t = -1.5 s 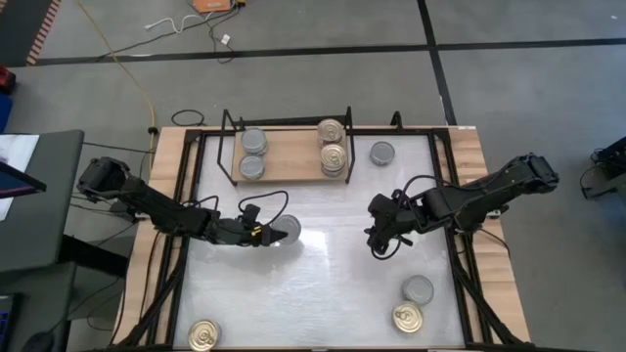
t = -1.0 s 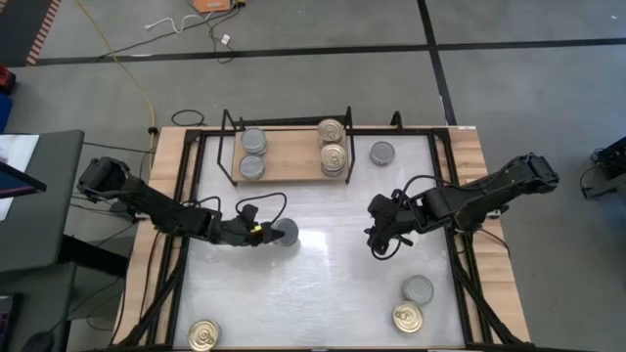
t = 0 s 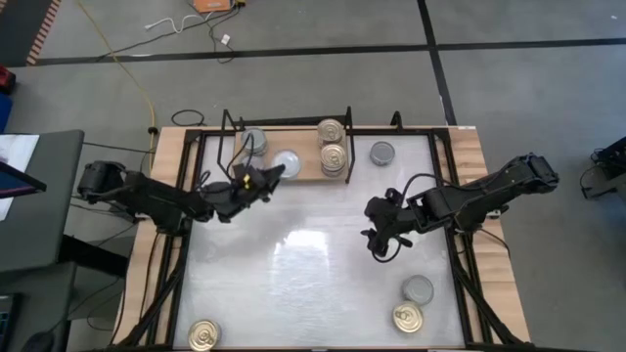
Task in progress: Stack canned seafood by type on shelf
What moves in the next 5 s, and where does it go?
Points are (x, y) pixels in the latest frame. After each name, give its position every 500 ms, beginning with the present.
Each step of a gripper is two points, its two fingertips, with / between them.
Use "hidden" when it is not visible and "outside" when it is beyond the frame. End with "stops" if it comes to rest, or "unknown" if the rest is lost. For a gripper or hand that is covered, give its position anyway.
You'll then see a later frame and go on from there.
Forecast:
small silver can: (286, 165) (277, 176) (269, 188) (264, 181) (259, 174) (254, 167) stops
robot's left gripper: (286, 170)/(285, 167) (287, 175)/(287, 172) (271, 192)/(271, 188) (254, 185)/(252, 180) (251, 172)/(247, 167) (257, 170)/(254, 164) (257, 170)/(254, 163) (260, 168)/(253, 158) (257, 168)/(249, 159) (252, 171)/(245, 162) (251, 173)/(243, 164)
robot's right gripper: (361, 233)/(369, 216) (360, 228)/(366, 211) (348, 222)/(350, 203) (327, 222)/(330, 204) (326, 229)/(329, 212) (330, 231)/(333, 213) (333, 231)/(336, 214) stops

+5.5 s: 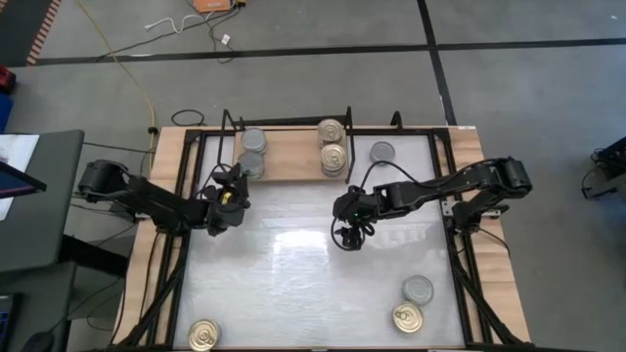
small silver can: (251, 165) (251, 166) (255, 167) (260, 169) (288, 204) (288, 205) (288, 205) (288, 205) (288, 205) (286, 206) (282, 208)
robot's left gripper: (246, 173)/(240, 164) (249, 178)/(247, 167) (252, 181)/(248, 170) (250, 177)/(245, 167) (256, 187)/(256, 179) (271, 213)/(277, 215) (271, 215)/(278, 220) (269, 225)/(275, 231) (263, 229)/(268, 236) stops
robot's right gripper: (335, 233)/(337, 216) (333, 232)/(336, 215) (333, 233)/(336, 216) (333, 234)/(336, 217) (333, 235)/(336, 218) (331, 235)/(334, 218) (323, 232)/(329, 218) (306, 225)/(320, 222) (295, 203)/(307, 203) (296, 199)/(298, 199) (292, 203)/(294, 203)

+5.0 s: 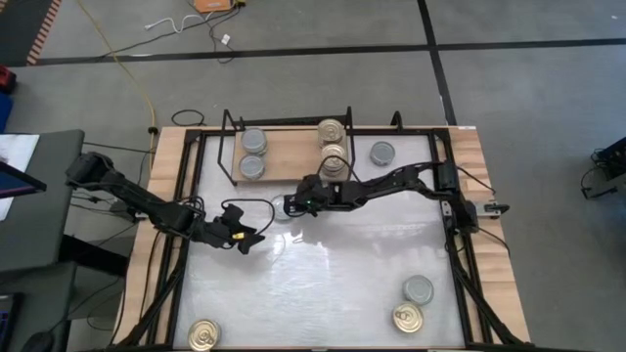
small silver can: (282, 208) (281, 208) (280, 208) (280, 208) (280, 208) (280, 208) (280, 208) (275, 212) (273, 215) (278, 221) (292, 236)
robot's right gripper: (292, 203)/(294, 203) (290, 203)/(292, 203) (289, 204)/(291, 204) (289, 203)/(291, 203) (290, 202)/(292, 202) (289, 202)/(293, 202) (286, 202)/(294, 202) (285, 205)/(292, 205) (281, 207)/(287, 207) (283, 217)/(289, 216) (297, 239)/(302, 237)

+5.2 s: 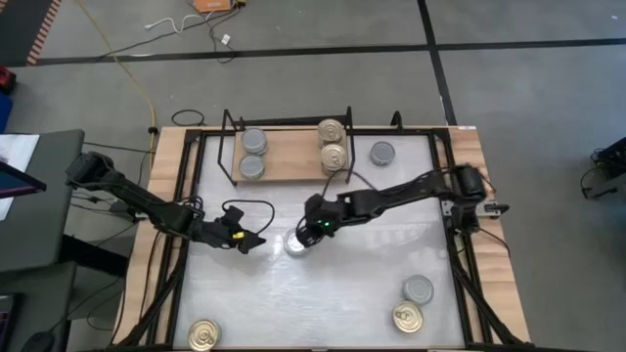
robot's left gripper: (260, 236)/(266, 241) (264, 242)/(271, 246) (271, 243)/(280, 249) (272, 243)/(280, 249) (272, 243)/(280, 249) (271, 243)/(280, 249) (270, 243)/(279, 249) (272, 243)/(281, 249) (277, 247)/(285, 252) (282, 253)/(290, 257) (283, 254)/(290, 259)
robot's right gripper: (303, 233)/(308, 230) (347, 229)/(353, 226) (314, 237)/(319, 236) (306, 243)/(311, 242) (305, 241)/(310, 240) (302, 243)/(307, 242) (300, 243)/(305, 242) (298, 242)/(303, 240) (300, 242)/(305, 241) stops

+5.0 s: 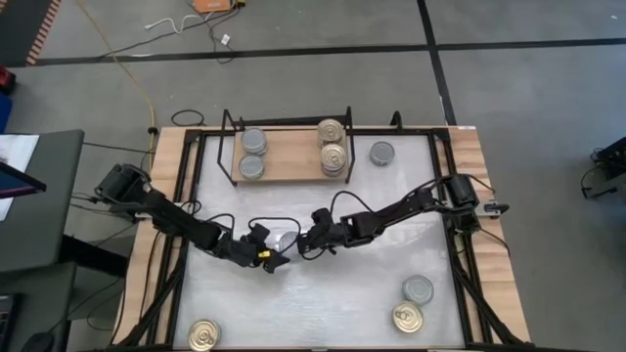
small silver can: (291, 245) (291, 246) (292, 246) (292, 248) (292, 248) (292, 248) (292, 248) (292, 248) (292, 248) (280, 230) (259, 199)
robot's left gripper: (283, 254)/(290, 259) (274, 252)/(283, 254) (280, 250)/(289, 251) (282, 252)/(291, 251) (288, 258)/(296, 256) (286, 256)/(295, 255) (289, 255)/(293, 254) (289, 255)/(293, 254) (289, 255)/(293, 255) (285, 238)/(290, 237) (262, 206)/(265, 203)
robot's right gripper: (304, 242)/(305, 242) (304, 244)/(305, 243) (303, 243)/(304, 243) (303, 243)/(303, 243) (302, 242)/(302, 242) (302, 242)/(302, 242) (302, 243)/(302, 242) (302, 242)/(302, 242) (300, 244)/(305, 242) (321, 236)/(331, 229) (364, 221)/(374, 211)

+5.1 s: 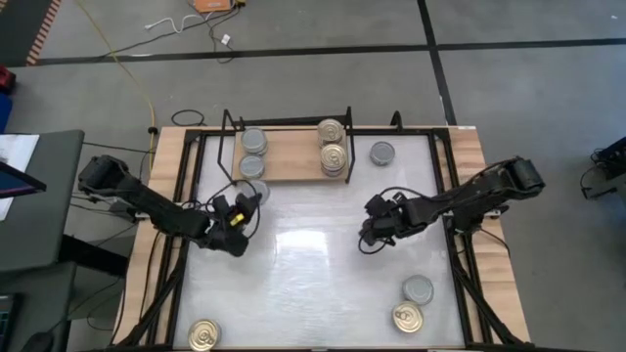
small silver can: (255, 193) (252, 169) stops
robot's left gripper: (261, 199)/(262, 195) (259, 175)/(259, 171) (257, 170)/(256, 163) (253, 168)/(252, 161) (258, 172)/(256, 161) (255, 171)/(253, 160) (255, 171)/(253, 159) (252, 174)/(251, 162) (251, 177)/(251, 164) stops
robot's right gripper: (366, 221)/(376, 211) (361, 216)/(370, 205) (361, 217)/(369, 206) (363, 220)/(370, 209) (363, 221)/(370, 210) (362, 221)/(369, 210) (362, 221)/(369, 210) (362, 222)/(369, 211) (357, 223)/(365, 212) (357, 227)/(364, 216) (358, 231)/(365, 220)

